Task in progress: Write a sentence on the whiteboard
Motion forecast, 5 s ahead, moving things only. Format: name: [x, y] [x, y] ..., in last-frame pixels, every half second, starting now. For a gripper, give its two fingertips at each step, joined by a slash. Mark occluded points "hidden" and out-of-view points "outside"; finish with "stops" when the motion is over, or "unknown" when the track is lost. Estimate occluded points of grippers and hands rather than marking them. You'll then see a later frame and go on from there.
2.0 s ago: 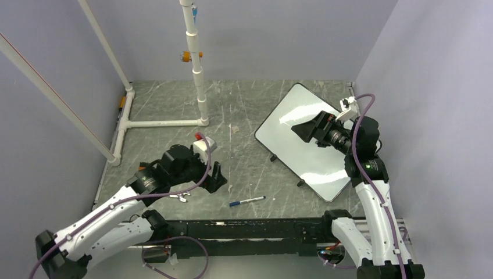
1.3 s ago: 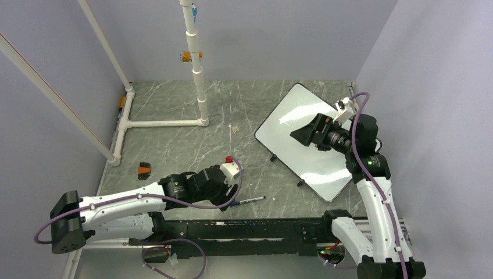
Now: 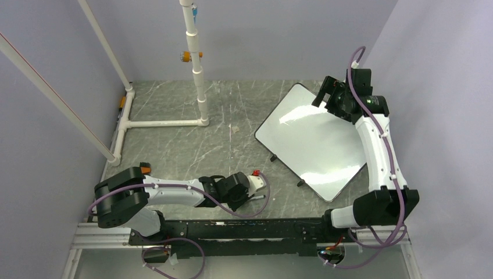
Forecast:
black-framed whiteboard: [313, 141] [313, 141] [312, 142] [306, 145] [297, 153] [294, 160] stops
white marker pen: [250, 200] [250, 199] [251, 200] [254, 198] [253, 196] [253, 195] [257, 181] [267, 156] [277, 143] hidden hidden
robot's left gripper: [242, 200]/[244, 204] [244, 203]/[244, 203] [249, 205]/[249, 205] [245, 204]/[245, 204] [242, 203]/[242, 203] [243, 201]/[243, 201] [247, 185]/[247, 185] [254, 162]/[254, 162] [263, 149]/[263, 149] stops
robot's right gripper: [314, 103]/[336, 114] [339, 97]/[356, 109] [340, 108]/[350, 115] [321, 109]/[330, 115] [295, 117]/[304, 121] [280, 114]/[299, 117] [287, 97]/[308, 100] [272, 127]/[279, 130] [271, 134]/[275, 135] [266, 141]/[270, 142] [267, 143]/[268, 143]

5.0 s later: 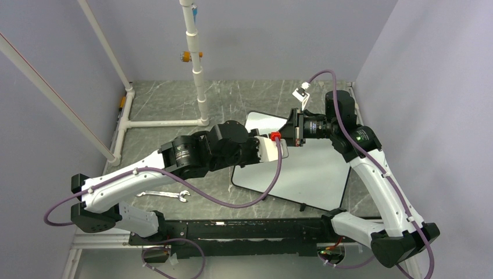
robot's left gripper: [265, 146]/[265, 146] [258, 139]/[262, 153] [247, 143]/[250, 154] [253, 146]/[253, 146] [253, 144]/[253, 144] [253, 142]/[253, 142] [253, 142]/[253, 142] [253, 144]/[253, 144] [251, 139]/[253, 146] [238, 140]/[243, 155] [249, 147]/[252, 158]

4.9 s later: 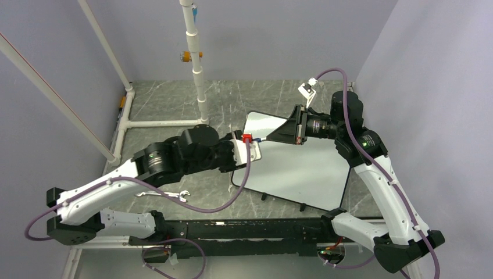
white marker pen: [273, 137] [273, 138] hidden hidden [267, 145] [276, 145] [288, 146] [291, 150] [292, 148] [295, 146] [315, 144]
blue marker cap: [256, 140] hidden hidden hidden hidden hidden hidden hidden hidden [186, 180] [186, 180]
robot's left gripper: [246, 145]/[249, 157] [249, 142]/[253, 154] [254, 140]/[257, 147] [255, 146]/[255, 146] [237, 153]/[237, 153] [224, 157]/[224, 157] [204, 174]/[204, 174] [195, 182]/[196, 181] [188, 179]/[199, 177] [182, 163]/[201, 160] [214, 123]/[231, 135]
robot's right gripper: [267, 137]/[268, 137] [267, 138]/[268, 138] [267, 139]/[267, 139] [266, 140]/[267, 140] [269, 145]/[270, 144] [276, 144]/[278, 144] [288, 147]/[289, 147] [288, 149]/[289, 149] [288, 148]/[290, 148] [293, 144]/[295, 144] [310, 142]/[312, 143]

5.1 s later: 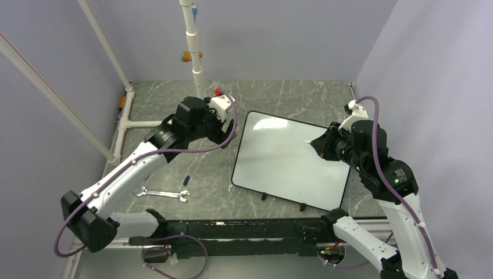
robot's left gripper: [221, 120]/[237, 135] [264, 102]/[271, 119] [270, 110]/[277, 125] [269, 114]/[276, 128] [268, 113]/[276, 126] [270, 114]/[277, 127] [265, 121]/[271, 133] [261, 136]/[267, 148] [258, 126]/[262, 133] [258, 136]/[261, 139] [259, 137]/[261, 140]

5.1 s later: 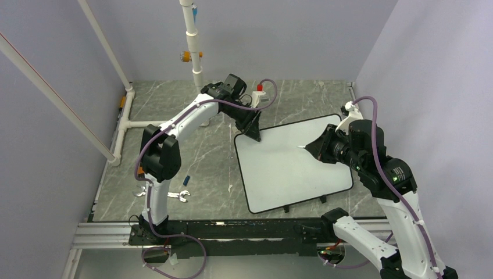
robot's right gripper: [307, 146]/[309, 147] [307, 147]/[309, 148] [302, 152]/[304, 153] [298, 140]/[300, 140] [269, 152]/[271, 151] [264, 159]/[266, 158] [251, 163]/[253, 162] [250, 164]/[253, 162] [259, 162]/[262, 161] [258, 161]/[261, 160] [256, 165]/[258, 164]

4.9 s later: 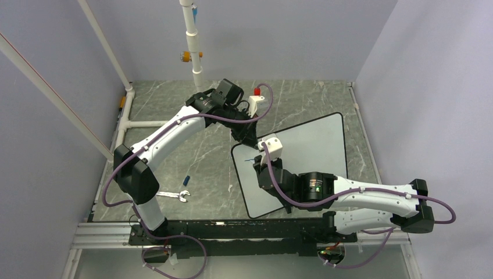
black-framed whiteboard: [290, 164] [290, 163] [290, 163] [289, 164] [288, 163] [287, 161] [284, 155] [279, 147] [273, 139] [270, 136] [270, 136]
white marker pen: hidden hidden hidden hidden [277, 170] [276, 166] [275, 163] [274, 160] [273, 157] [270, 149] [261, 149]
robot's left gripper: [258, 146]/[258, 146] [257, 146]/[257, 146] [257, 146]/[257, 146] [257, 147]/[257, 147] [257, 147]/[257, 147] [254, 148]/[254, 148] [254, 146]/[254, 146] [253, 143]/[253, 143] [244, 134]/[244, 134] [239, 129]/[239, 129] [239, 129]/[239, 129]
robot's right gripper: [255, 163]/[258, 162] [256, 170]/[258, 169] [253, 178]/[255, 177] [245, 168]/[248, 167] [265, 160]/[267, 160] [271, 162]/[273, 161] [271, 158]/[273, 158] [274, 158]/[276, 158] [271, 153]/[273, 153] [265, 142]/[267, 142] [256, 143]/[258, 143]

